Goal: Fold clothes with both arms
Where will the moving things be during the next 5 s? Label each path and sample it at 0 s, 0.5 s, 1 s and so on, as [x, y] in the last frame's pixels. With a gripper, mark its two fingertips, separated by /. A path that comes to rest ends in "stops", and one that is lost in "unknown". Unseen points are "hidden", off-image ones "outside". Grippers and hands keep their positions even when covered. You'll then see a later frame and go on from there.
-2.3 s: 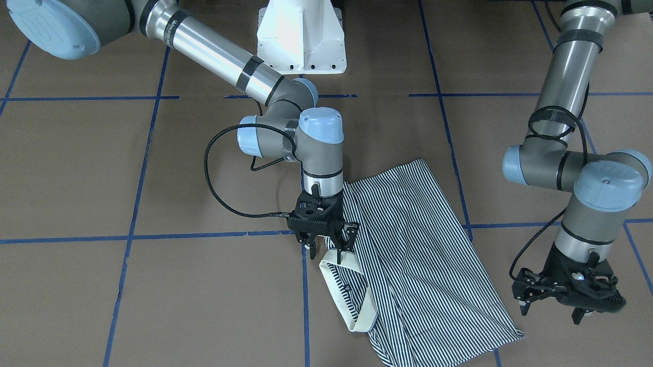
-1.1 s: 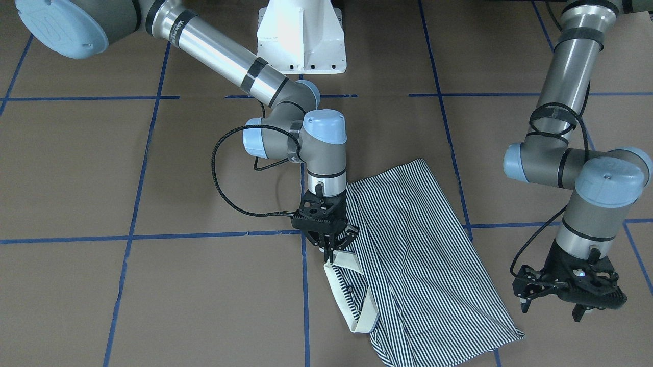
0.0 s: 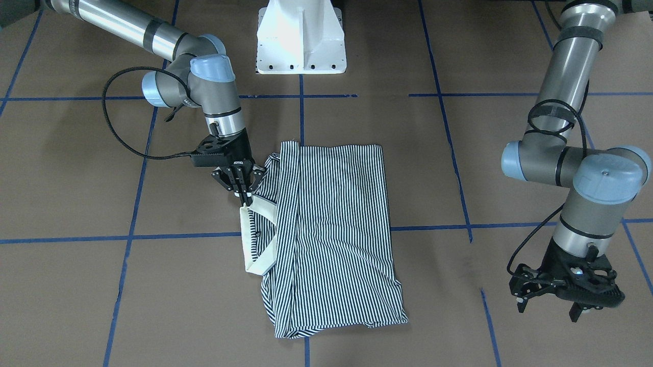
striped shirt with white collar: [329, 239] [321, 235] [314, 231] stops
robot's left gripper: [570, 319]/[522, 310] [566, 318]/[518, 309] [564, 317]/[516, 307] [558, 314]/[511, 303] [550, 310]/[504, 298] stops
robot's right gripper: [250, 208]/[248, 208] [238, 197]/[235, 197] [243, 186]/[217, 188] [240, 156]/[198, 157] [270, 142]/[233, 148] [288, 135]/[258, 142] [287, 138]/[268, 145] [293, 144]/[275, 151] stops

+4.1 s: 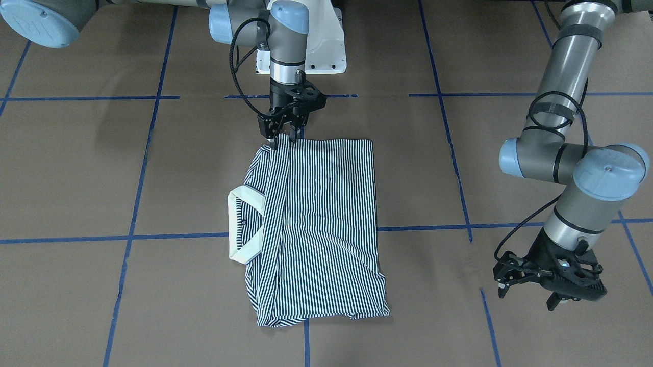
robot's right gripper: [293, 143]/[275, 150] [291, 143]/[274, 149] [292, 141]/[276, 147] [293, 138]/[279, 144] [280, 138]/[279, 138] [260, 135]/[259, 135] [258, 130]/[244, 133] [271, 133]/[240, 140] [275, 140]/[244, 146] [267, 144]/[236, 149] [244, 154]/[212, 159]

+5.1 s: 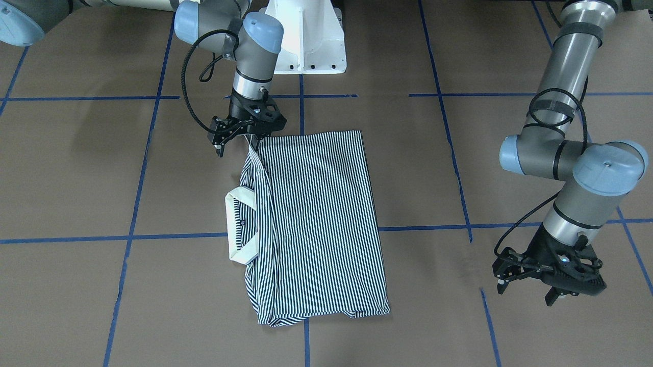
robot's right gripper: [234, 156]/[202, 161] [233, 151]/[198, 156] [269, 162]/[234, 167] [268, 167]/[235, 172] [255, 171]/[222, 176] [227, 178]/[192, 182] [225, 175]/[189, 180] [263, 186]/[226, 191] [271, 193]/[235, 198] [265, 197]/[231, 201] [261, 198]/[227, 203]

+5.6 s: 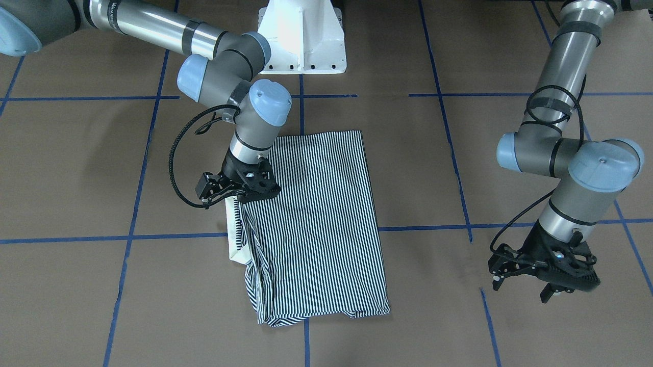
robot's left gripper: [540, 299]/[496, 288] [539, 299]/[495, 287] [519, 285]/[477, 272] [470, 214]/[434, 200] [408, 146]/[382, 137] [374, 143]/[362, 142] [368, 141]/[356, 141] [365, 139]/[353, 140] [363, 138]/[351, 139] stops
robot's right gripper: [234, 205]/[198, 210] [225, 212]/[188, 217] [260, 205]/[219, 212] [254, 166]/[212, 170] [257, 148]/[222, 152] stops

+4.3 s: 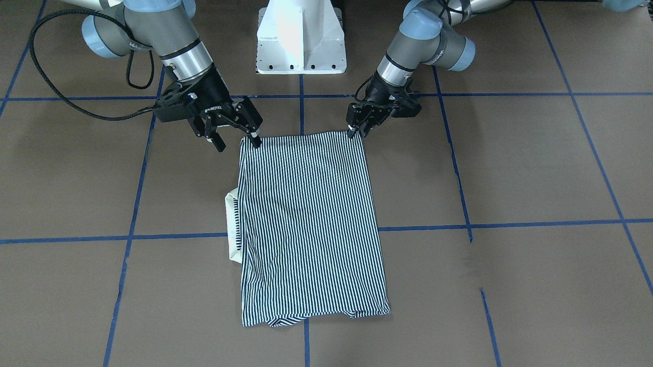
robot's right gripper: [258, 147]/[225, 151] [258, 147]/[225, 151] [258, 147]/[225, 151] [258, 147]/[225, 151] [258, 147]/[225, 150] [259, 146]/[226, 149] [267, 142]/[240, 140] [272, 135]/[252, 129] [280, 147]/[261, 139] [278, 151]/[258, 142] [275, 150]/[255, 140]

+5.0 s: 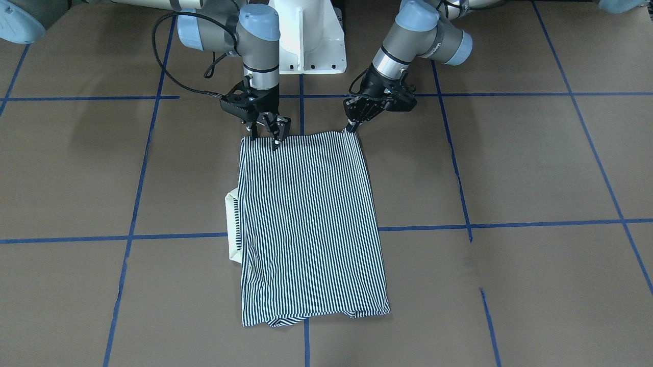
striped shirt with white collar: [307, 227] [307, 227] [307, 227] [307, 223] [306, 189] [307, 174] [309, 186] [311, 196] stops
robot's left gripper: [350, 133]/[349, 133] [350, 133]/[349, 133] [350, 133]/[349, 133] [349, 132]/[349, 132] [346, 99]/[345, 99] [346, 64]/[345, 64] [353, 93]/[352, 93] [369, 144]/[368, 144] [376, 189]/[375, 189] [378, 205]/[377, 205] [379, 205]/[376, 206]
robot's right gripper: [275, 150]/[255, 140] [274, 152]/[254, 143] [272, 152]/[258, 145] [266, 148]/[266, 148] [269, 124]/[268, 124] [263, 90]/[262, 90] [273, 123]/[272, 123] [283, 182]/[282, 182] [282, 210]/[281, 210] [278, 217]/[278, 217] [282, 220]/[278, 219]

